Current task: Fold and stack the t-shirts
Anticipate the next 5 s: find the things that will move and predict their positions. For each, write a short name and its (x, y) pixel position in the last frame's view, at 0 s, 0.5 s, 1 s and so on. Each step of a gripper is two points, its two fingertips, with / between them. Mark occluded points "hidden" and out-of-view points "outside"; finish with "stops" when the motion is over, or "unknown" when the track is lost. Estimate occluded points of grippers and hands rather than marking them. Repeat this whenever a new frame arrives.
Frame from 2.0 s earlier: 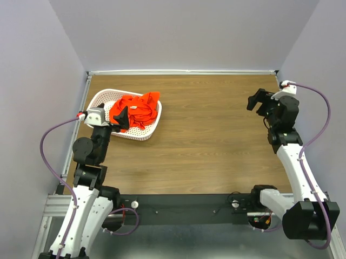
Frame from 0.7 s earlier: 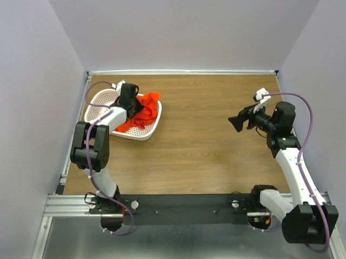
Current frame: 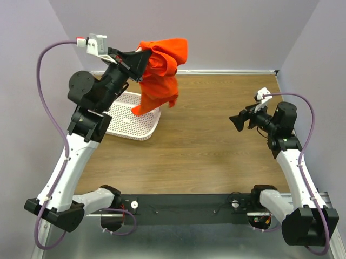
orange t-shirt: (160, 73) (187, 104) (202, 113) (206, 123) (190, 133) stops
white perforated basket: (123, 114) (123, 114) (123, 114) (123, 114) (123, 114) (123, 114) (123, 114) (121, 116) (112, 108) (107, 104) (103, 95)
robot's left gripper: (150, 49)/(150, 49) (191, 67)/(191, 67) (219, 69)/(219, 69) (204, 94)/(204, 94) (162, 83)/(181, 88) (138, 101)/(151, 94) (139, 104)/(149, 95) (135, 103)/(142, 97) (136, 103)/(136, 103) (130, 106)/(130, 106) (124, 97)/(124, 97)
robot's right gripper: (231, 116)/(245, 107) (239, 110)/(256, 104) (243, 109)/(261, 104) (243, 109)/(262, 104) (220, 127)/(229, 113) (208, 139)/(213, 124) (209, 137)/(216, 121) (210, 136)/(217, 120) stops

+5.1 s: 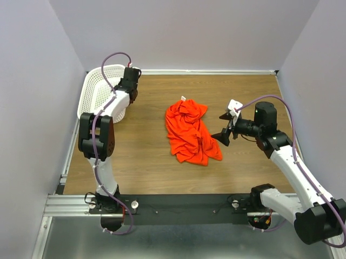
orange t-shirt: (190, 133) (190, 133) (190, 133) (190, 133) (190, 133) (191, 133) (200, 134) (200, 135) (203, 136) (207, 110) (208, 107)
robot's left gripper: (123, 96)/(123, 96) (118, 93)/(118, 93) (112, 83)/(120, 85) (127, 74)/(143, 76) (152, 102)/(165, 108) (156, 103)/(168, 109) (182, 96)/(191, 103) (188, 110)/(196, 117) (190, 111)/(190, 111) (177, 82)/(177, 82) (157, 78)/(157, 78)
robot's right gripper: (211, 135)/(219, 118) (211, 135)/(219, 118) (211, 135)/(218, 119) (209, 137)/(215, 123) (199, 144)/(205, 134) (200, 133)/(200, 133) (208, 133)/(208, 133) (211, 134)/(211, 134) (213, 133)/(213, 133) (238, 105)/(238, 105) (261, 78)/(261, 78)

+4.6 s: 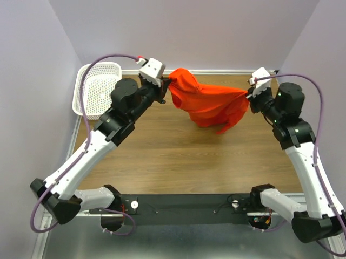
orange t-shirt: (208, 100) (208, 109) (208, 118) (224, 81) (205, 110) (187, 139) (187, 139) (187, 139) (188, 140) (192, 142) (194, 143)
robot's left gripper: (170, 79)/(170, 79) (156, 80)/(156, 80) (156, 83)/(156, 83) (192, 49)/(192, 49) (162, 90)/(165, 90) (141, 109)/(154, 106) (159, 145)/(169, 144) (163, 160)/(173, 156) (160, 163)/(169, 159) (153, 162)/(164, 158) (150, 107)/(164, 106)
robot's right gripper: (247, 93)/(247, 93) (266, 70)/(266, 70) (257, 68)/(257, 68) (265, 54)/(265, 54) (226, 111)/(226, 111) (212, 141)/(218, 127) (224, 141)/(235, 131) (232, 161)/(238, 149) (234, 162)/(237, 155) (251, 156)/(251, 156) (245, 152)/(253, 137)

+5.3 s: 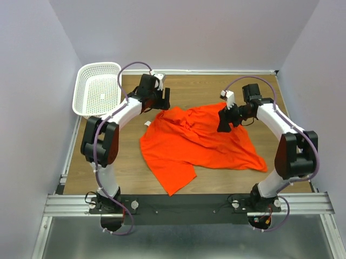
orange t-shirt: (195, 144) (195, 143) (195, 143) (189, 142) (188, 141) (188, 141) (188, 141) (189, 141) (194, 140) (197, 141) (197, 142)
robot's left gripper: (157, 104)/(169, 106) (161, 111)/(168, 113) (155, 112)/(155, 112) (145, 115)/(145, 115) (133, 118)/(138, 116) (150, 104)/(158, 103) (163, 114)/(170, 116) (164, 120)/(166, 120) (161, 107)/(161, 107) (151, 95)/(151, 95) (152, 92)/(159, 93)
robot's right gripper: (218, 130)/(225, 123) (215, 123)/(222, 118) (219, 112)/(230, 109) (222, 112)/(233, 111) (222, 116)/(231, 115) (226, 117)/(226, 117) (227, 117)/(227, 117) (229, 117)/(229, 117) (235, 117)/(235, 117) (250, 117)/(250, 117) (252, 119)/(252, 119)

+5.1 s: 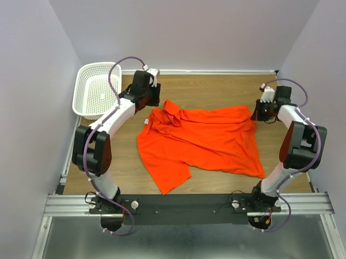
robot's left gripper: (152, 100)/(159, 101) (152, 115)/(161, 117) (152, 119)/(159, 119) (153, 127)/(159, 126) (152, 122)/(158, 121) (166, 115)/(172, 116) (163, 122)/(169, 122) (162, 125)/(167, 125) (162, 128)/(167, 128) stops
robot's right gripper: (251, 118)/(251, 118) (248, 110)/(257, 107) (184, 117)/(188, 110) (174, 119)/(178, 115) (192, 98)/(193, 97) (202, 101)/(211, 96) (188, 103)/(193, 101) (185, 106)/(188, 106) (188, 103)/(188, 103) (186, 105)/(190, 104) (182, 110)/(183, 109)

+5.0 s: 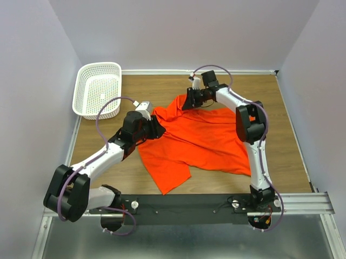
robot's left gripper: (160, 129)/(165, 129) (160, 132)/(165, 132) (158, 136)/(164, 136) (163, 137)/(168, 137) (173, 143)/(179, 141) (176, 140)/(181, 138) (180, 134)/(180, 134) (181, 129)/(181, 129) (182, 128)/(182, 128) (182, 129)/(182, 129) (177, 118)/(177, 118)
robot's right gripper: (182, 110)/(183, 109) (183, 113)/(183, 113) (189, 143)/(191, 138) (190, 130)/(193, 126) (211, 120)/(215, 117) (211, 120)/(216, 118) (214, 119)/(219, 117) (246, 113)/(252, 113) (244, 106)/(249, 107) (244, 108)/(246, 108) (250, 108)/(250, 108)

